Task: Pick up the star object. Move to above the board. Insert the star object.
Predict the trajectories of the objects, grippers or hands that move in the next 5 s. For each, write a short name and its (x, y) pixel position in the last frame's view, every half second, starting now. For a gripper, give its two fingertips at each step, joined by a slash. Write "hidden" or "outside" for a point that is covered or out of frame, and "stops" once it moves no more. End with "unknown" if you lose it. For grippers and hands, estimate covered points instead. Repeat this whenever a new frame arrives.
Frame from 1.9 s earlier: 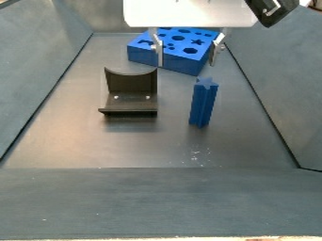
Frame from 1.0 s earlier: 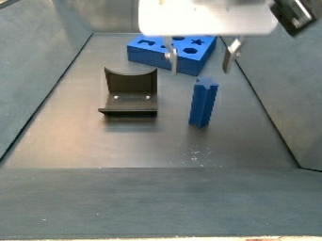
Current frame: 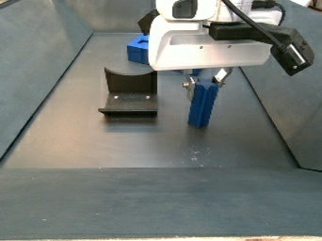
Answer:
blue star-shaped peg: (203, 103) (202, 101) (197, 93) (188, 72) (179, 36) hidden hidden hidden hidden hidden (193, 5)
gripper: (193, 98)/(210, 96) (192, 96)/(210, 95) (191, 95)/(208, 94) (175, 60)/(193, 60) (166, 22)/(184, 22) outside outside outside outside outside outside

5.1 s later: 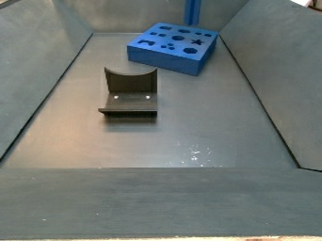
blue star-shaped peg: (193, 5) (194, 13) (195, 16) (196, 19) (198, 23) (199, 24) (200, 25) (198, 28) (198, 34) (198, 39) (198, 41)
gripper: outside (188, 6)/(201, 8) (191, 14)/(203, 16) (191, 16)/(204, 17) (192, 16)/(204, 17) (193, 17)/(204, 19) (194, 17)/(205, 19) (192, 18)/(203, 20) (194, 26)/(203, 28) (194, 33)/(203, 36) (194, 34)/(203, 37)

